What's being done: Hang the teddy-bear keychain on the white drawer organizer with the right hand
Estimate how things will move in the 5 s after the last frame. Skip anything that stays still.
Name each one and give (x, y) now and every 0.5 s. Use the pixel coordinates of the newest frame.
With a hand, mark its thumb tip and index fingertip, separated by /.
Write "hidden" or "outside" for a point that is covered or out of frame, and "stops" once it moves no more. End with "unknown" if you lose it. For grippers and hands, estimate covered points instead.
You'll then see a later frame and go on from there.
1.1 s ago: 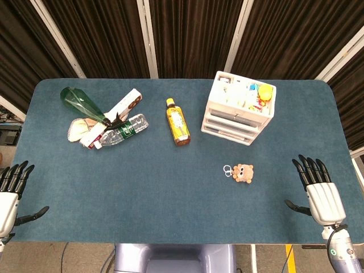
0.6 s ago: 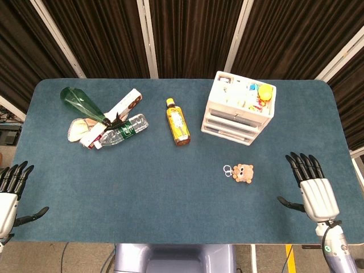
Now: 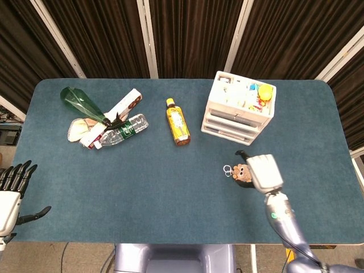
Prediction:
teddy-bear keychain: (241, 173) (241, 173) (241, 173) (241, 173) (241, 173) (241, 173) (241, 173) (234, 169) (223, 159) (215, 146) (217, 138)
right robot hand: (235, 181)/(236, 153) (212, 181)/(213, 163) (220, 177)/(221, 160) (224, 175)/(226, 161) (225, 174)/(228, 163) (226, 173)/(229, 166) (226, 172)/(229, 167) (222, 168)/(224, 162) (216, 159)/(220, 151) (214, 146)/(219, 137) (214, 137)/(219, 128)

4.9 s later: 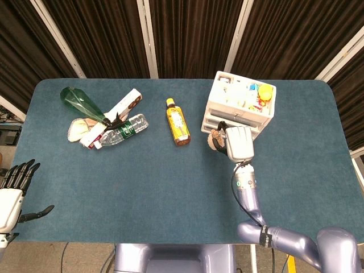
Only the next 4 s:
teddy-bear keychain: (216, 140) (220, 130) (224, 130) (229, 131) stops
right robot hand: (213, 139)/(218, 130) (218, 129)/(223, 121) (227, 125)/(230, 117) (232, 125)/(235, 117) (231, 123)/(234, 115) (231, 125)/(233, 114) (231, 126)/(232, 111) (234, 135)/(237, 116) (259, 173)/(263, 140)

